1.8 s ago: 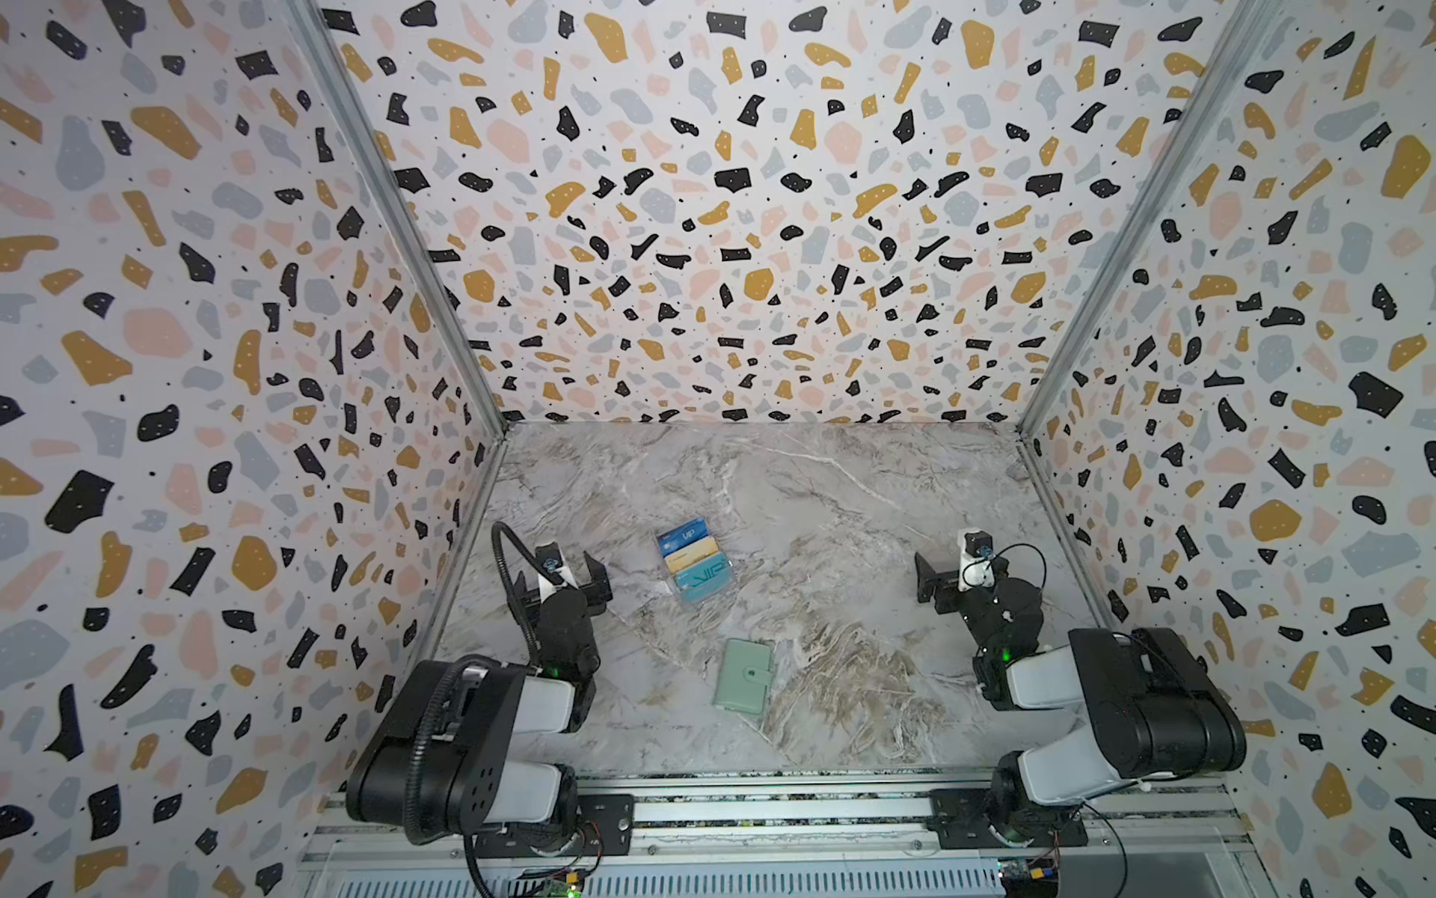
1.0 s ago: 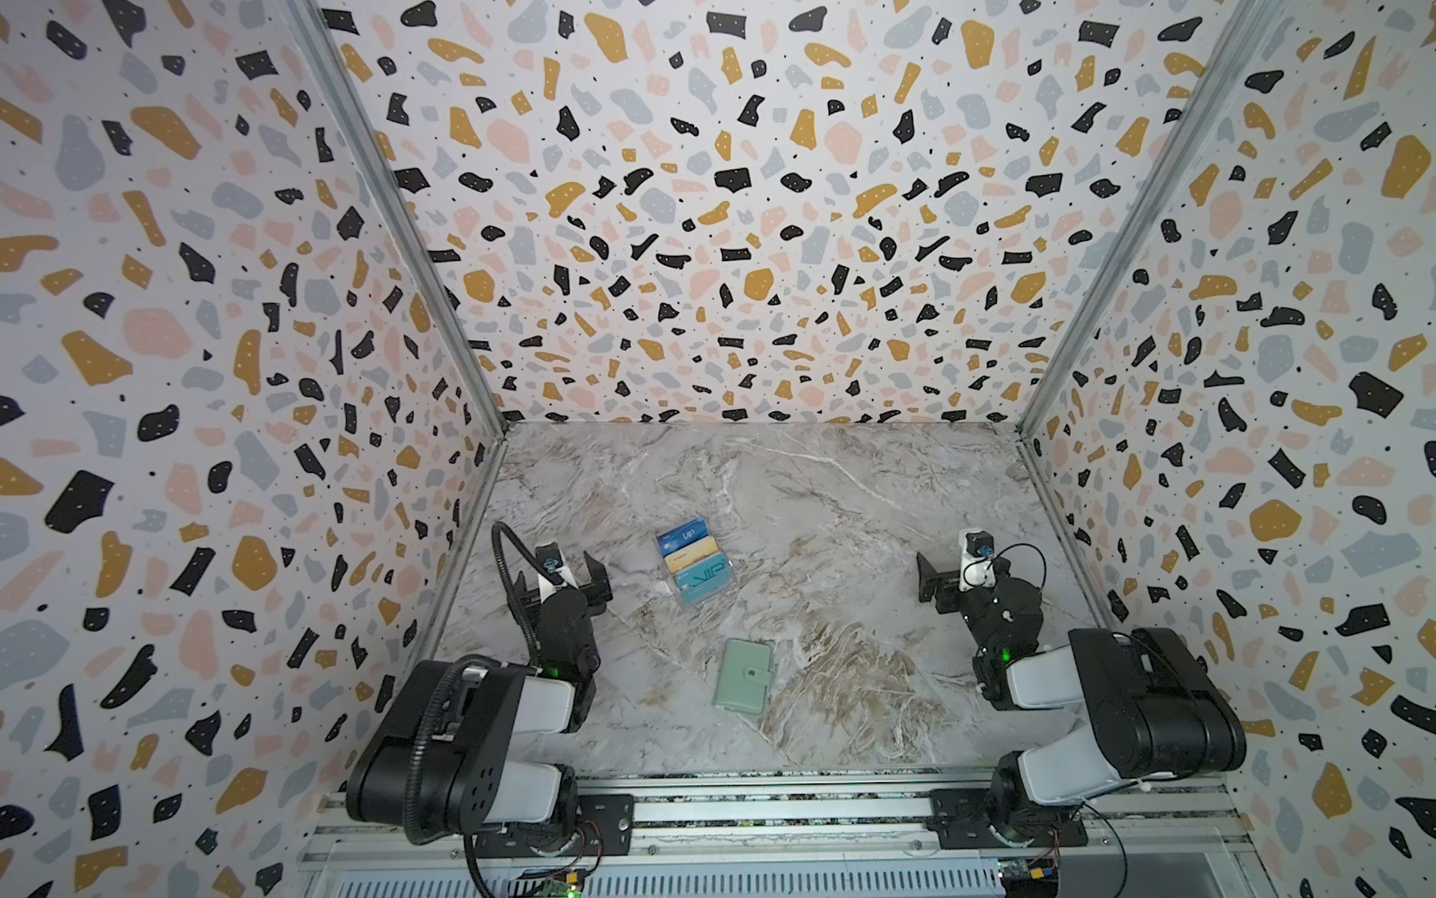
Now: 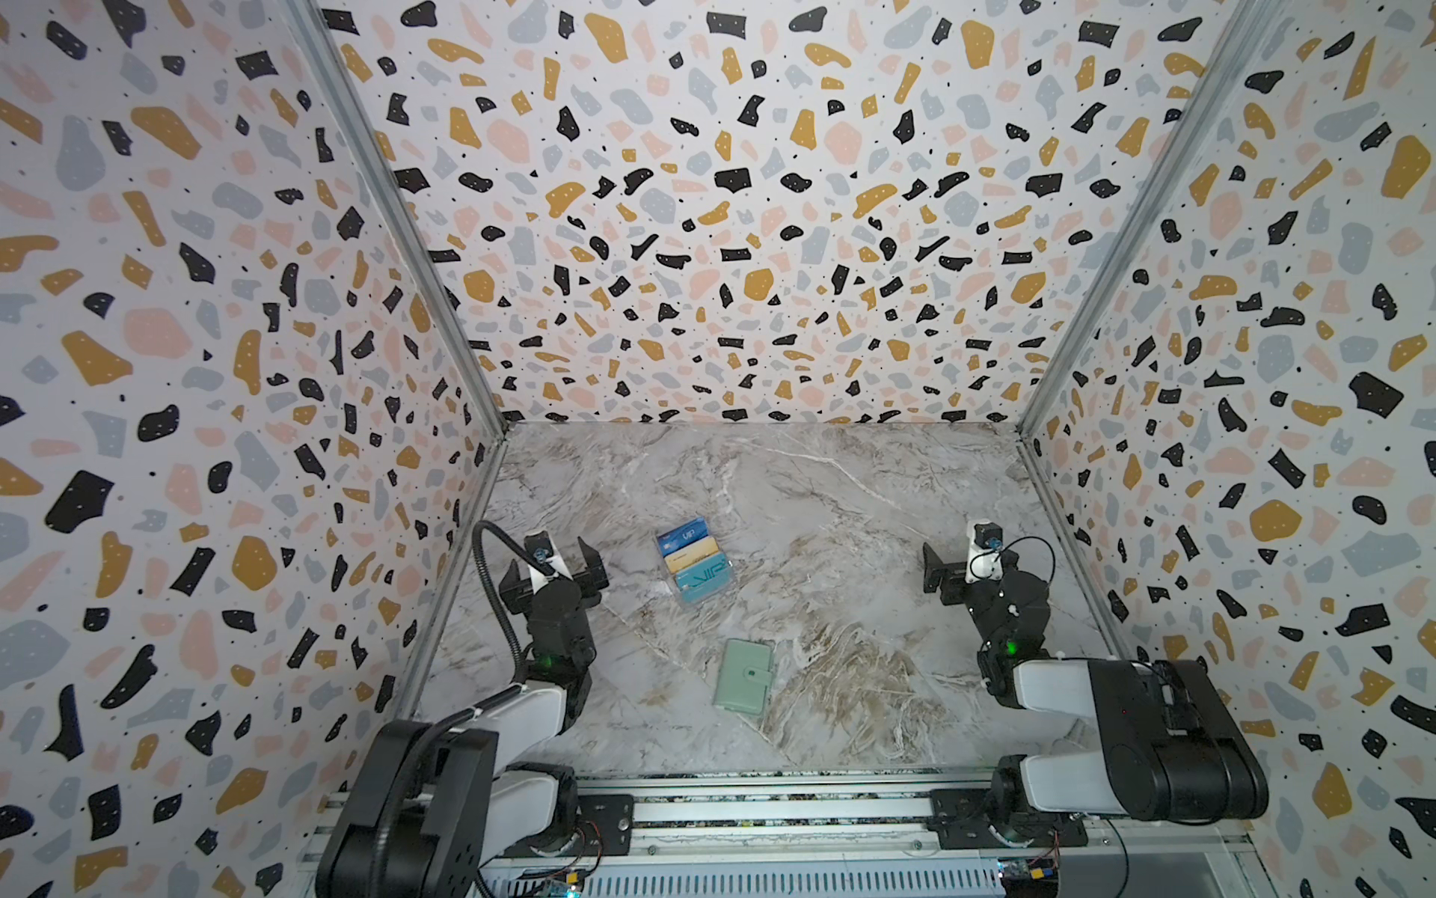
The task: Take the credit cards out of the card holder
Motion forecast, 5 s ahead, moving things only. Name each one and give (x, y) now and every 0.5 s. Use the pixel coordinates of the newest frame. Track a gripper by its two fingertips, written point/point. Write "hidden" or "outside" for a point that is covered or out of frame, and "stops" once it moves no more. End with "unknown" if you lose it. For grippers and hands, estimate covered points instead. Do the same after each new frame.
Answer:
mint green card holder: (743, 676) (743, 676) (743, 676) (743, 676) (744, 676) (745, 676) (747, 676) (749, 676) (748, 678) (741, 653) (734, 621)
robot's left gripper: (515, 562)/(576, 542) (530, 543)/(591, 521) (611, 589)/(659, 580) (666, 637)/(697, 631) (693, 672)/(719, 669) (710, 682)/(734, 679) (725, 683)/(746, 680) (733, 683)/(750, 676) (734, 686)/(746, 681) (743, 667)/(747, 666) (731, 620)/(736, 620)
robot's right gripper: (927, 545)/(981, 540) (913, 511)/(967, 512) (862, 547)/(898, 543) (793, 626)/(815, 619) (782, 663)/(798, 657) (774, 680)/(785, 677) (771, 681)/(778, 679) (771, 683)/(775, 682) (770, 681)/(774, 680) (769, 659)/(778, 657) (759, 595)/(777, 589)

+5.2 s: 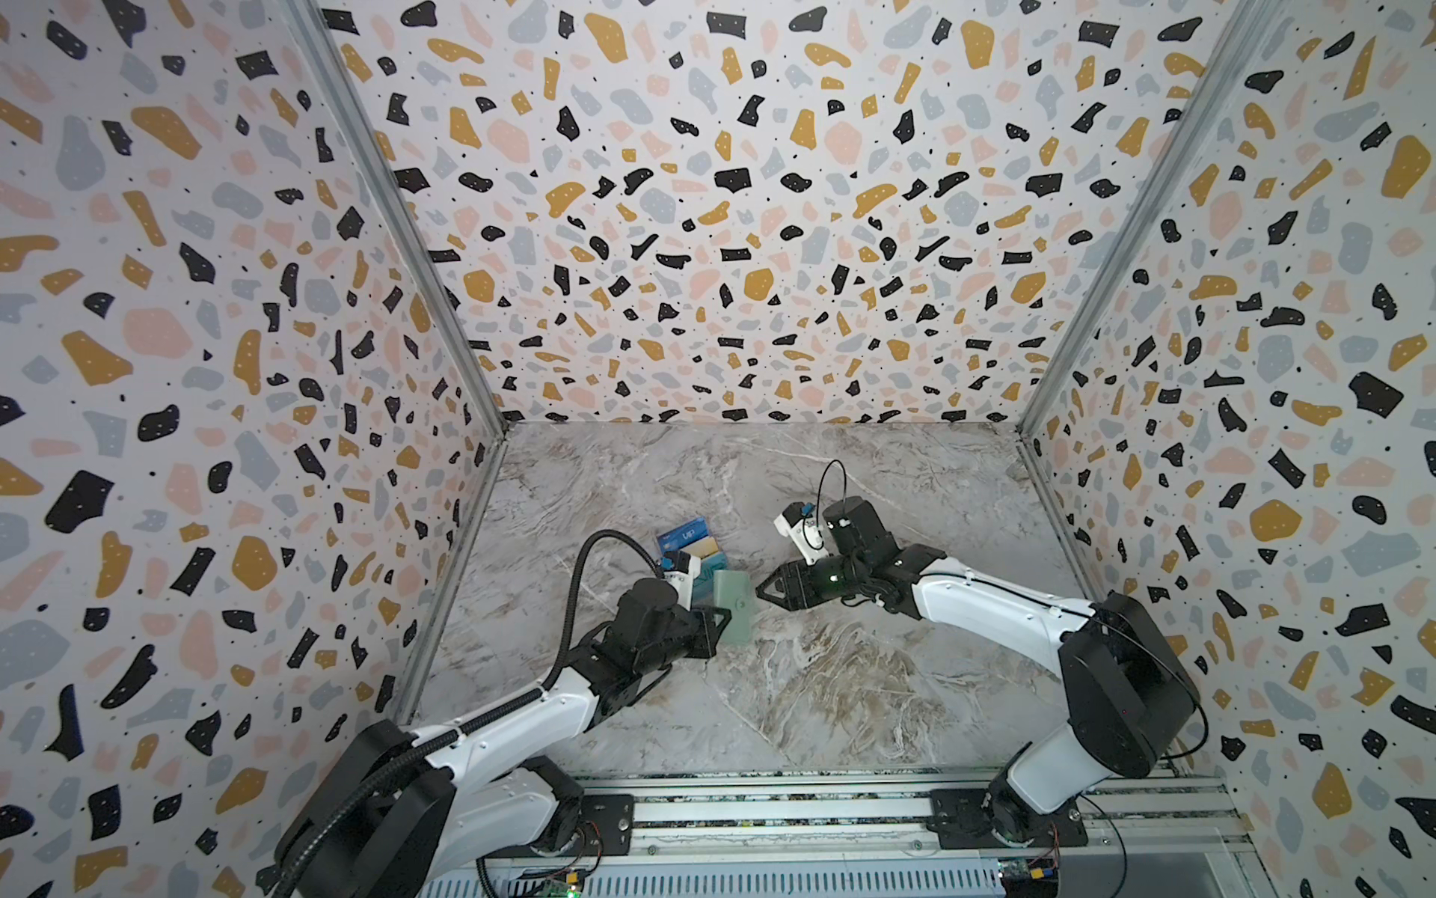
mint green card holder: (731, 608) (728, 602) (725, 597) (719, 597) (715, 597) (711, 597) (708, 597) (707, 596) (712, 586) (725, 563) (729, 528)
robot's left gripper: (724, 615)/(729, 615) (720, 607)/(725, 608) (717, 607)/(722, 608) (713, 608)/(718, 608) (709, 609)/(714, 609) (703, 611)/(708, 611) (700, 610)/(706, 610) (698, 609)/(703, 609) (698, 602)/(704, 602) (725, 572)/(731, 572) (721, 539)/(724, 539)
robot's right gripper: (757, 592)/(774, 587) (736, 594)/(751, 590) (726, 588)/(739, 585) (722, 592)/(735, 589) (717, 598)/(734, 594) (715, 600)/(728, 595) (719, 597)/(724, 595) (722, 597)/(722, 597) (757, 592)/(757, 592) (783, 581)/(790, 580) (786, 569)/(794, 564)

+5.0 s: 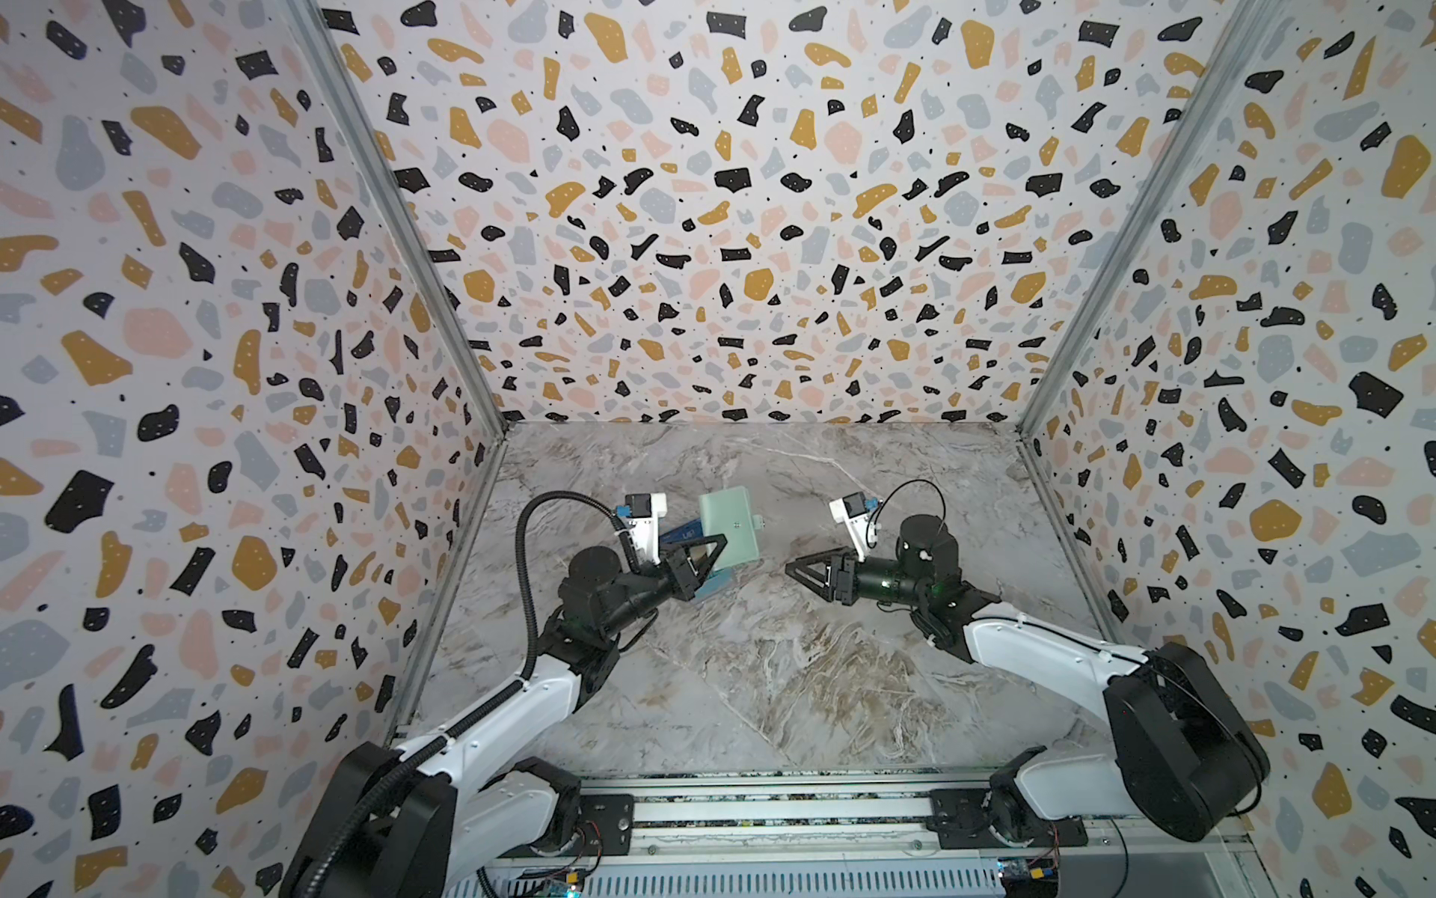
mint green card holder: (729, 528) (749, 537) (752, 539) (749, 535) (748, 533) (750, 537) (754, 539) (740, 530) (738, 532) (737, 543) (740, 579)
robot's left gripper: (721, 539)/(724, 539) (739, 548)/(741, 549) (741, 550)/(742, 550) (740, 546)/(741, 547) (732, 545)/(741, 547) (722, 546)/(748, 552) (709, 551)/(742, 555) (727, 556)/(757, 559) (730, 561)/(748, 561) (732, 563)/(742, 563) (724, 607)/(730, 607)
robot's right gripper: (786, 569)/(794, 564) (782, 556)/(784, 552) (779, 552)/(781, 549) (770, 547)/(770, 546) (770, 544)/(770, 544) (770, 551)/(770, 551) (770, 554)/(770, 554) (755, 546)/(755, 546) (754, 548)/(754, 548) (758, 550)/(758, 549) (772, 584)/(772, 584)

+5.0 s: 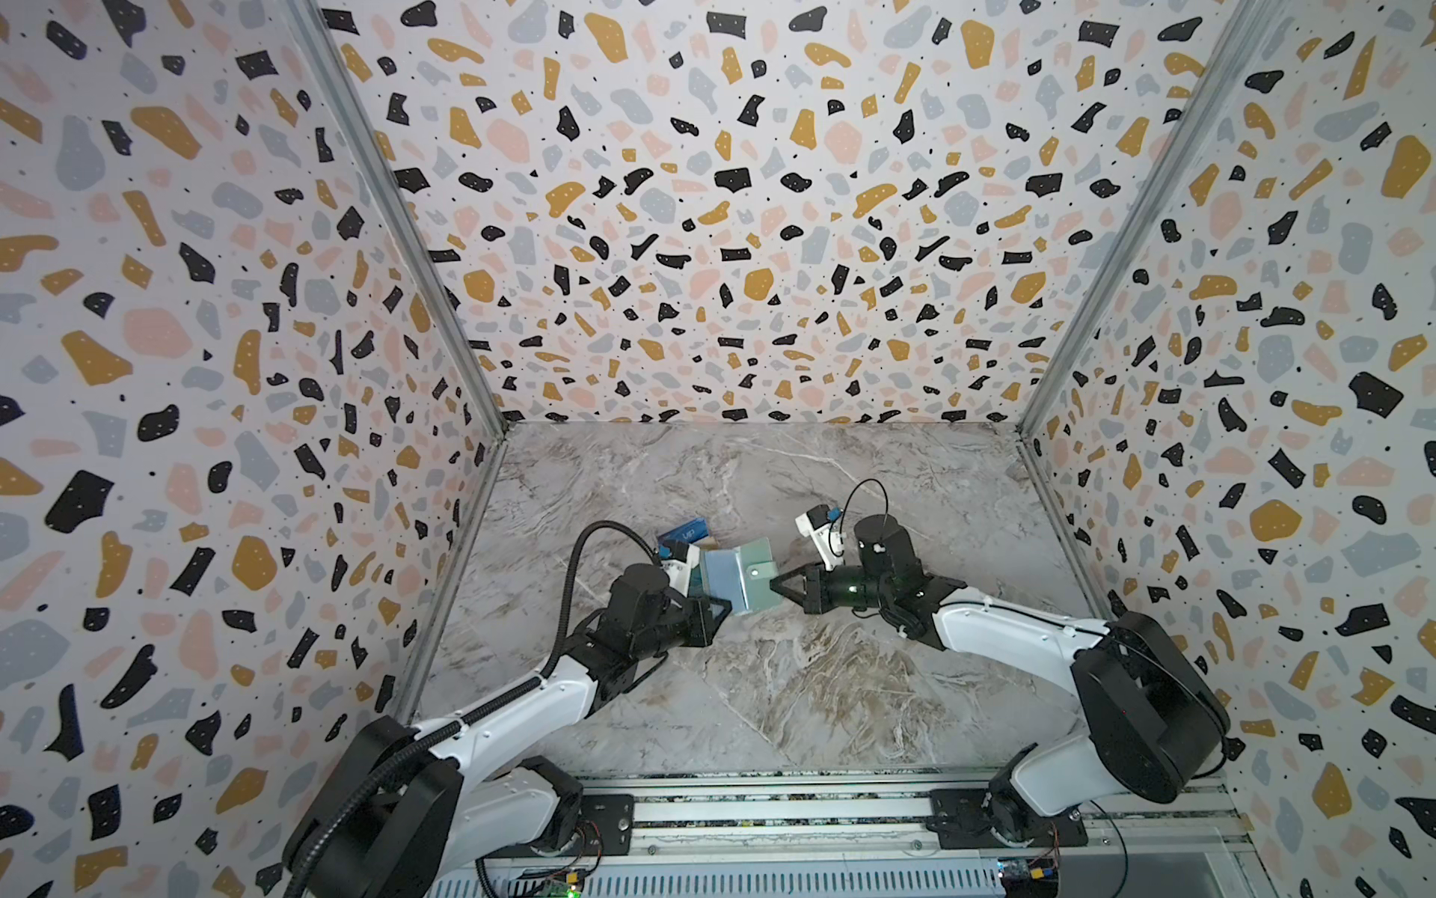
mint green card holder: (740, 579) (747, 613) (752, 631) stops
robot's left gripper: (724, 607)/(730, 607) (716, 640)/(728, 640) (707, 654)/(723, 654) (686, 634)/(704, 633) (690, 630)/(695, 629) (704, 630)/(705, 630) (710, 636)/(710, 636) stops
robot's right gripper: (772, 584)/(772, 584) (781, 619)/(781, 619) (792, 636)/(794, 636) (792, 600)/(812, 594) (736, 620)/(758, 606) (729, 644)/(756, 624) (722, 645)/(751, 622) (723, 647)/(751, 625) (731, 639)/(753, 623) (753, 630)/(780, 614) (787, 621)/(814, 606)

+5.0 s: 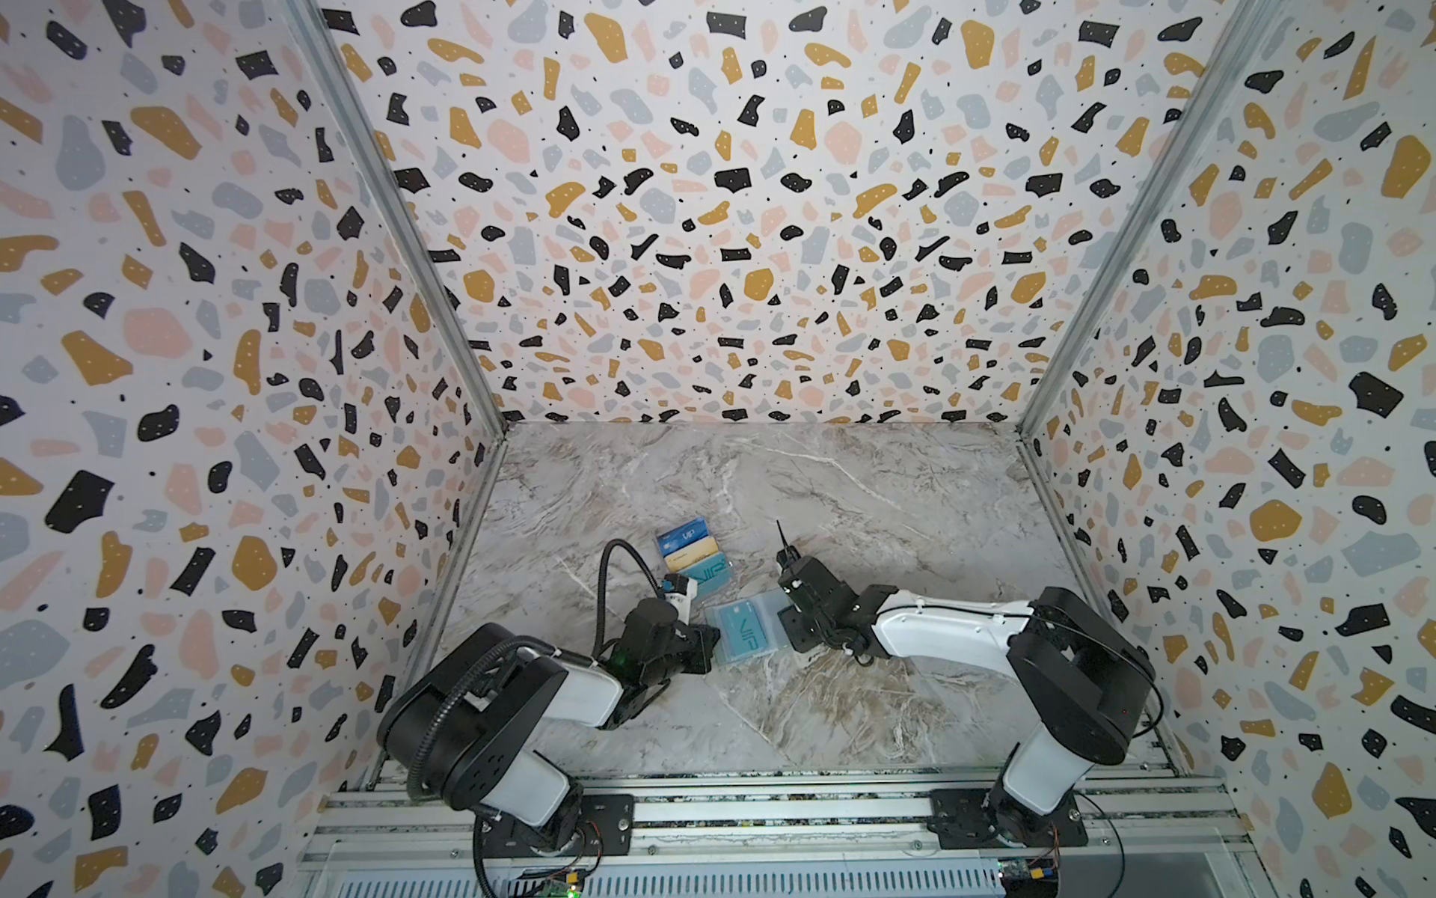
robot's right gripper: (787, 621)/(814, 606) (753, 602)/(771, 594) (750, 615)/(762, 613) (751, 619)/(761, 619) (750, 618)/(757, 621) (745, 624)/(750, 627) (742, 627)/(747, 630) (742, 627)/(747, 630) (743, 626)/(748, 629) (747, 626)/(751, 628) (755, 626)/(759, 628)

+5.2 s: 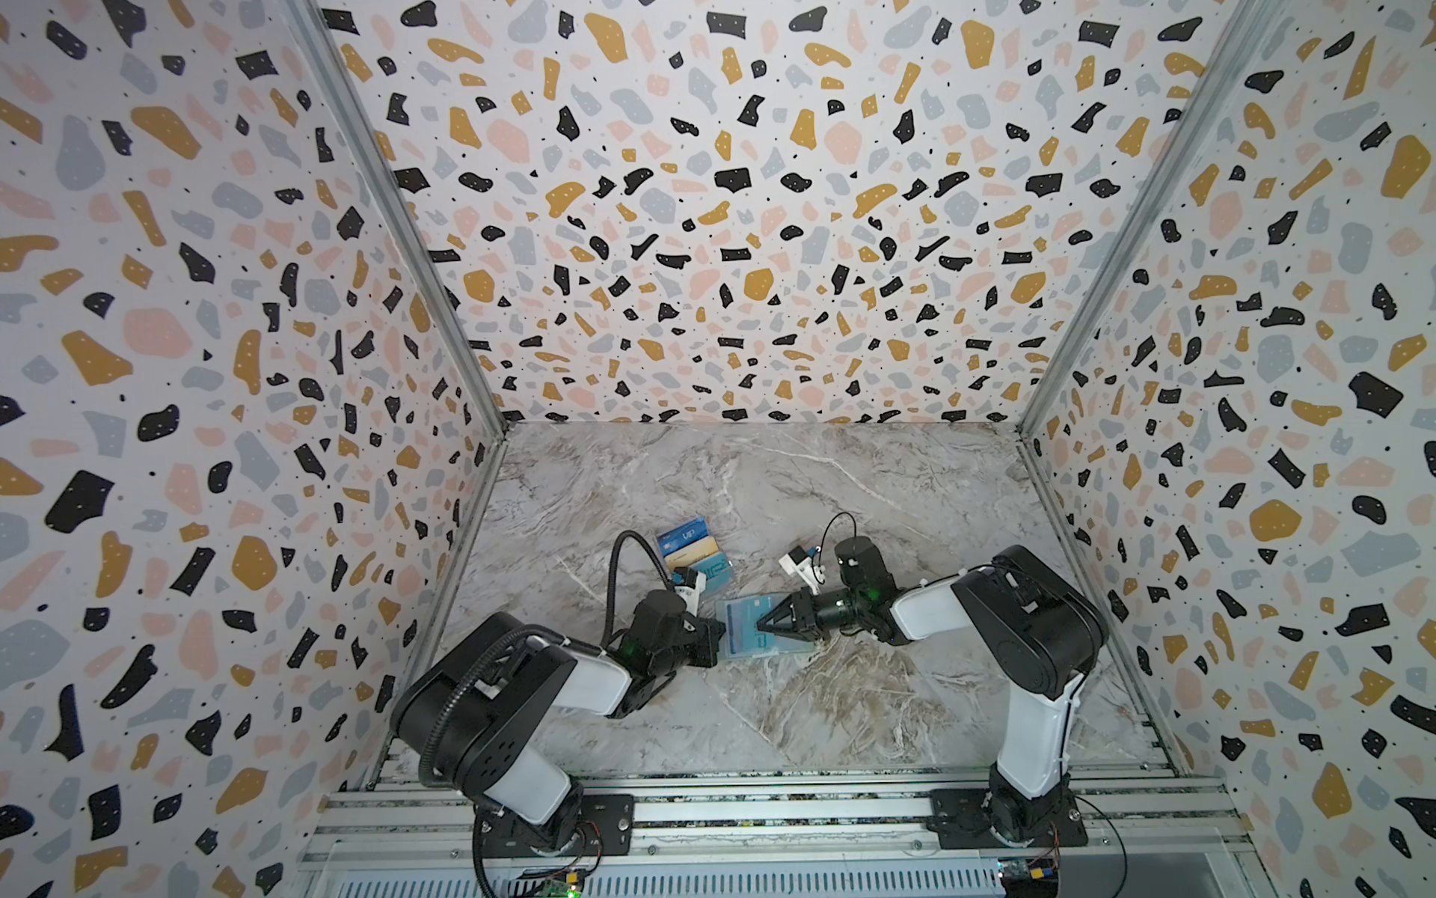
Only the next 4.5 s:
teal credit card: (758, 622) (763, 622) (767, 622) (783, 607) (798, 593) (804, 575) (793, 568) (781, 584) (774, 593) (770, 579)
robot's left gripper: (720, 628)/(721, 628) (720, 628)/(721, 628) (720, 628)/(720, 628) (720, 628)/(721, 628) (721, 628)/(721, 628) (719, 593)/(742, 599) (728, 554)/(749, 567) (748, 570)/(760, 587) (756, 586)/(760, 592) (757, 582)/(758, 583)
robot's right gripper: (758, 626)/(761, 629) (765, 626)/(768, 627) (774, 625)/(776, 626) (783, 624)/(783, 625) (804, 596)/(804, 596) (818, 571)/(818, 571) (811, 570)/(811, 570) (798, 586)/(798, 585) (790, 597)/(790, 597) (786, 594)/(785, 590)

